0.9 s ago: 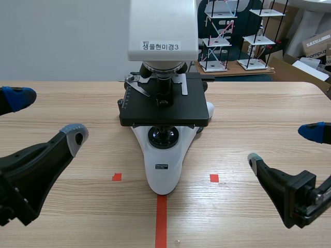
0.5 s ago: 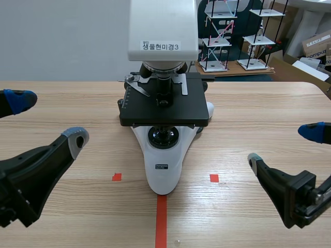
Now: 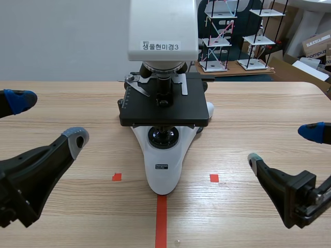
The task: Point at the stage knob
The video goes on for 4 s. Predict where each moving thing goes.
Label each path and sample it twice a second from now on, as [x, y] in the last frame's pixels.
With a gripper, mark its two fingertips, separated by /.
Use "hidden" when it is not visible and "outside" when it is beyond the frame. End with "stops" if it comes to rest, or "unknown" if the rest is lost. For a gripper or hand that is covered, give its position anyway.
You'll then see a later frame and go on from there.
robot's right gripper: [260, 161]/[307, 134] [276, 141]/[279, 139] [241, 140]/[241, 139] [222, 127]/[222, 127] [221, 123]/[221, 123] stops

